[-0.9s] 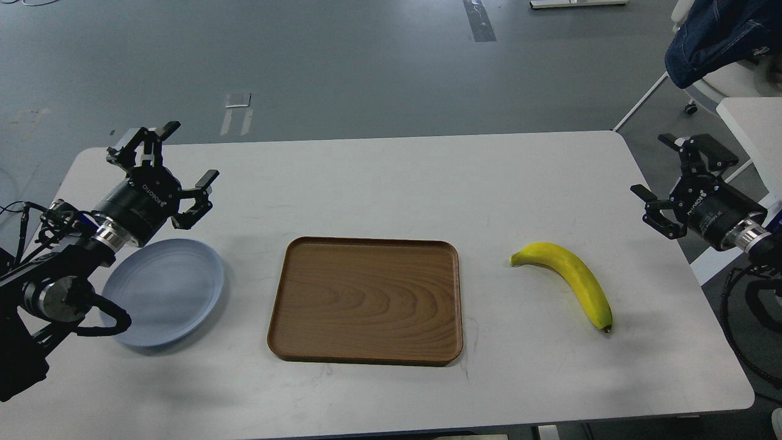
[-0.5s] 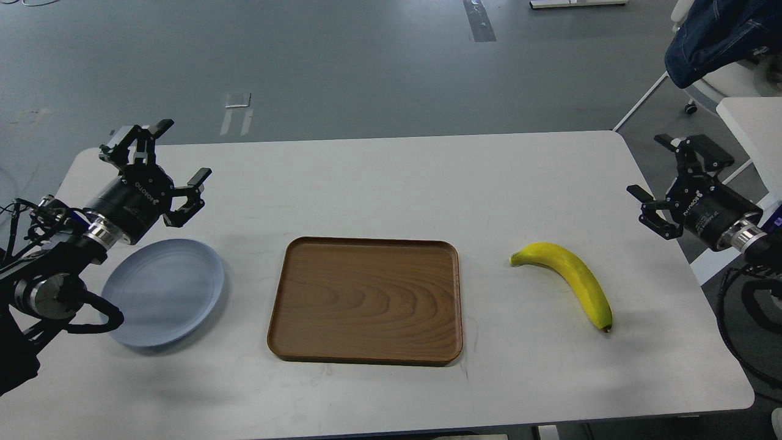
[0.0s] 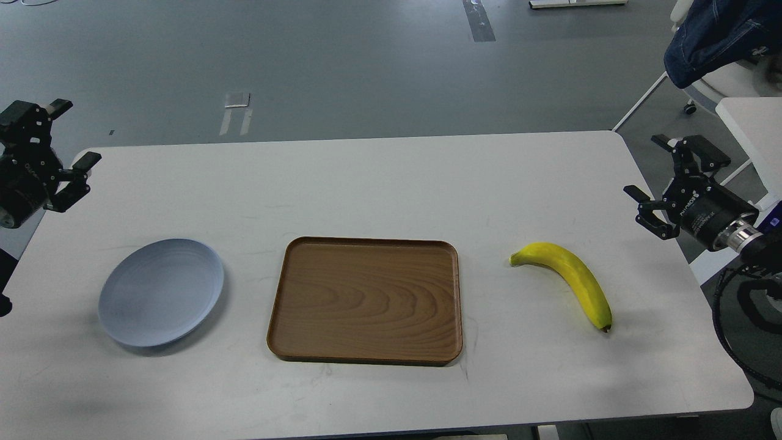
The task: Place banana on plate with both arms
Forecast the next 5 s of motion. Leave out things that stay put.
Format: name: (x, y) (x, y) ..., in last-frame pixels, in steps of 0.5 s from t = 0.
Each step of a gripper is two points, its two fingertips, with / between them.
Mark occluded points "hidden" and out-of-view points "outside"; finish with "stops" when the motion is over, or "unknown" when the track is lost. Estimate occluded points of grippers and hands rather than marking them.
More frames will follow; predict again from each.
light blue plate: (161, 292) (161, 292) (161, 292) (165, 290) (174, 284) (209, 274) (280, 263) (351, 254) (390, 282) (389, 290) (387, 293)
robot's left gripper: (58, 95)/(92, 144) (160, 187)/(126, 197) (150, 253)/(107, 245) (150, 266)/(116, 261) (135, 267)/(135, 267) (140, 253)/(140, 253) (203, 195)/(203, 195) (318, 213)/(318, 213) (367, 243)/(367, 243) (363, 252)/(361, 251) (370, 246)/(337, 235)
robot's right gripper: (657, 133)/(629, 181) (641, 136)/(614, 183) (646, 135)/(618, 182) (645, 136)/(618, 183) (644, 137)/(617, 183) (645, 137)/(617, 183) (645, 136)/(618, 183) (650, 134)/(623, 181) (664, 132)/(636, 179) stops

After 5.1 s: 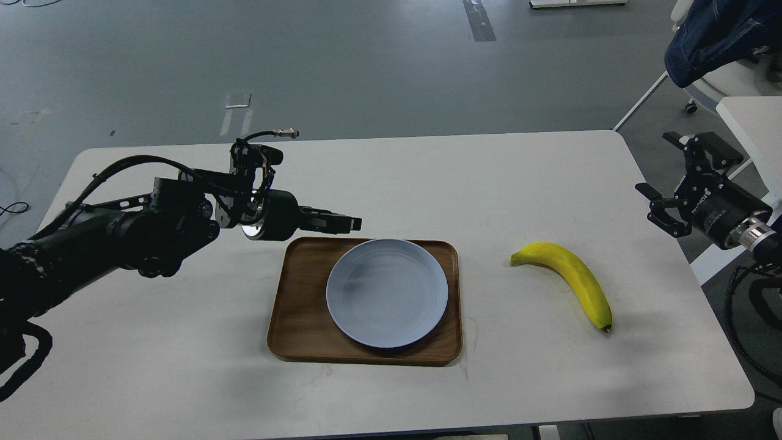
yellow banana: (571, 277) (571, 277) (571, 277) (571, 277) (571, 277) (571, 277) (563, 268) (486, 236) (421, 255) (391, 275) (389, 274)
robot's left gripper: (368, 228)/(335, 221) (262, 97)/(269, 143) (180, 105)/(212, 149) (182, 103)/(215, 147) (181, 102)/(214, 146) (179, 101)/(212, 146) (178, 101)/(212, 145) (175, 97)/(210, 141) (172, 93)/(207, 137) (161, 85)/(198, 131) (157, 83)/(195, 129)
robot's right gripper: (669, 131)/(641, 178) (669, 131)/(640, 179) (643, 146)/(632, 192) (603, 236)/(638, 240) (588, 265)/(625, 258) (564, 279)/(579, 274) (567, 267)/(567, 267) (498, 214)/(498, 214) (430, 254)/(430, 254) (392, 278)/(397, 274) (382, 276)/(413, 252)

